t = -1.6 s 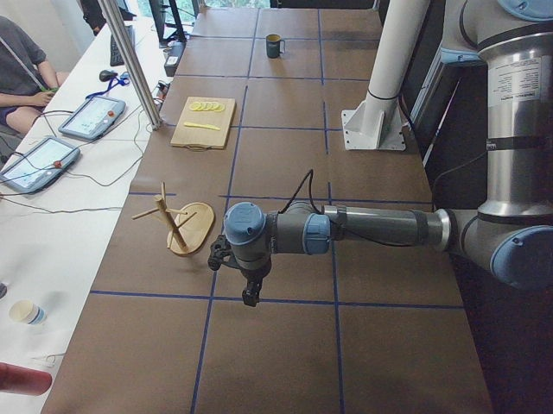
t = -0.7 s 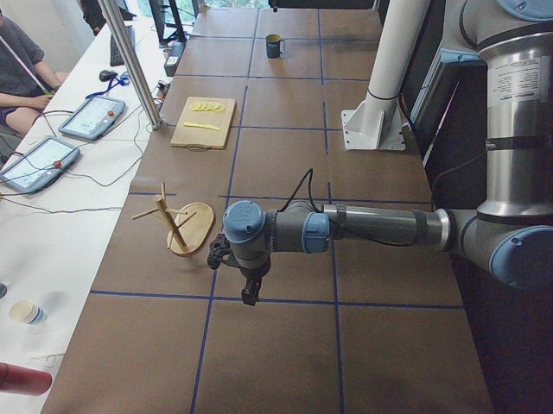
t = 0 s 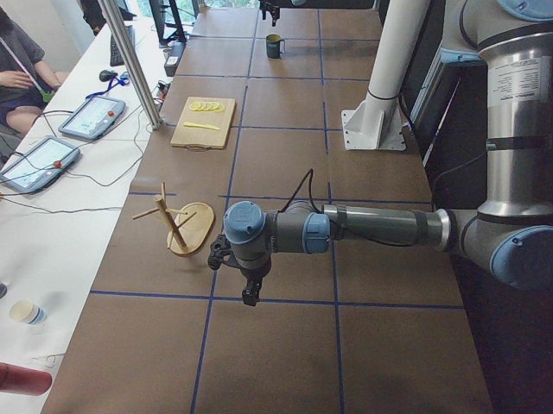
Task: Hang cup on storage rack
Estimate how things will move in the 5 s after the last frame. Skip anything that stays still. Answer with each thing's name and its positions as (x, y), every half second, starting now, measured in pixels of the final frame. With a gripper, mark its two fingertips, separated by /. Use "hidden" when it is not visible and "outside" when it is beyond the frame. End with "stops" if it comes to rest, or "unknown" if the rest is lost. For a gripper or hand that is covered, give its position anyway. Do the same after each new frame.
dark teal cup with yellow interior: (274, 47) (274, 47) (274, 47) (274, 47) (274, 46) (274, 45) (273, 45) (267, 47) (267, 61) (271, 82) (276, 103)
robot's right gripper: (274, 26)/(266, 20) (274, 32)/(265, 26) (275, 37)/(265, 31) (277, 43)/(268, 37) (276, 45)/(268, 40) (272, 44)/(271, 44) (271, 42)/(270, 42) (267, 40)/(267, 40) (266, 53)/(266, 53) (267, 75)/(267, 75) (278, 96)/(278, 96)

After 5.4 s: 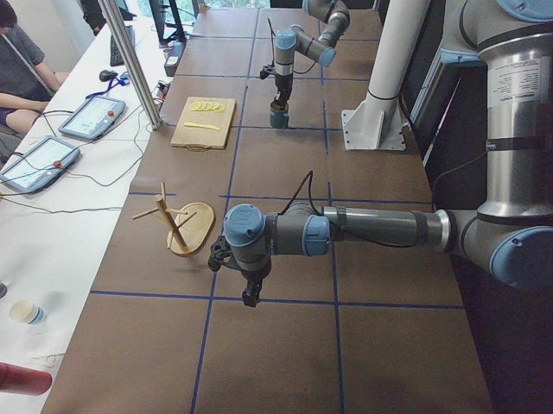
robot's left gripper: (256, 300)/(265, 270) (256, 300)/(265, 270) (257, 301)/(266, 271) (257, 301)/(266, 271) (256, 301)/(266, 271) (251, 295)/(261, 266) (240, 288)/(254, 260) (230, 280)/(246, 253) (224, 245)/(245, 223) (233, 200)/(256, 187) (240, 165)/(262, 156)
robot's right gripper: (282, 109)/(282, 108) (280, 113)/(283, 110) (275, 101)/(282, 91) (267, 79)/(271, 68) (256, 50)/(255, 40) (258, 23)/(254, 15) (269, 7)/(265, 0) (284, 3)/outside stops

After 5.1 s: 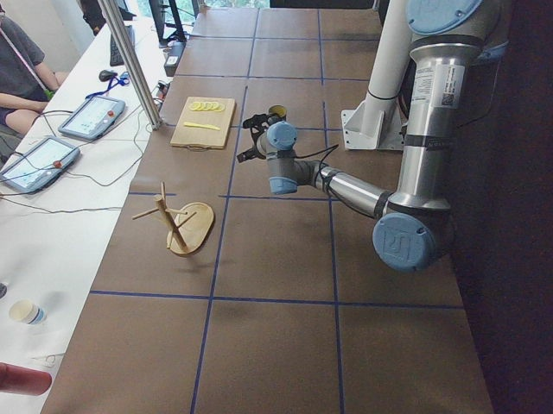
dark teal cup with yellow interior: (277, 120) (277, 120) (277, 120) (277, 119) (274, 115) (271, 111) (258, 104) (237, 97) (212, 96) (185, 98) (174, 115)
robot's left gripper: (243, 160)/(264, 151) (269, 136)/(287, 130) (273, 131)/(290, 125) (273, 130)/(288, 125) (278, 126)/(282, 125) (277, 122)/(280, 119) (271, 112)/(273, 108) (252, 100)/(253, 95) (225, 93)/(223, 88) (200, 93)/(197, 89) (184, 109)/(180, 106)

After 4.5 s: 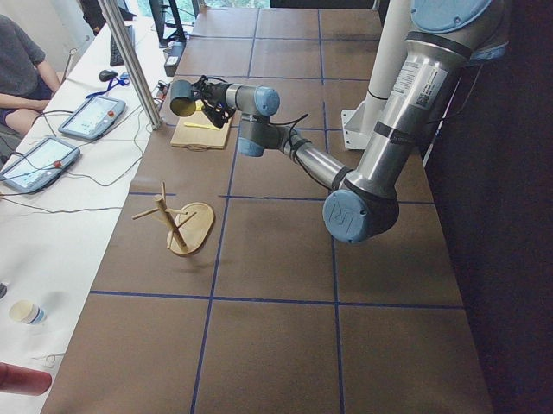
dark teal cup with yellow interior: (183, 98) (173, 115) (164, 132) (156, 149) (161, 162) (165, 176) (169, 188) (170, 190) (169, 192) (165, 194) (162, 195)
robot's left gripper: (199, 93)/(196, 89) (183, 111)/(179, 108) (171, 132)/(166, 130) (170, 151)/(166, 149) (175, 164)/(170, 163) (180, 176)/(176, 174) (181, 182)/(177, 181) (182, 186)/(177, 185) (182, 186)/(178, 185) (186, 186)/(176, 183) (197, 189)/(180, 184)

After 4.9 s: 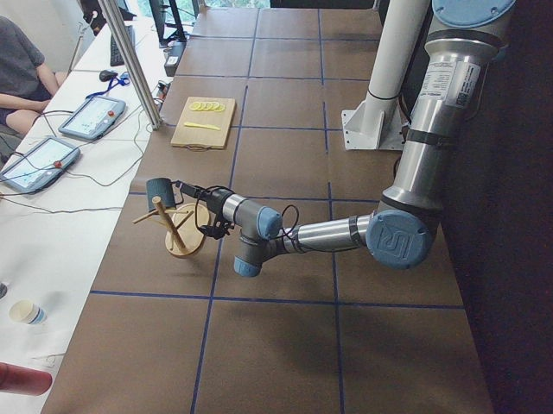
robot's left gripper: (195, 189)/(178, 184) (213, 193)/(195, 187) (228, 194)/(214, 178) (229, 206)/(226, 181) (226, 231)/(233, 204) (214, 267)/(230, 244) (191, 309)/(213, 290) (192, 347)/(216, 325) (223, 327)/(237, 298) (254, 303)/(258, 272) (256, 300)/(260, 269)

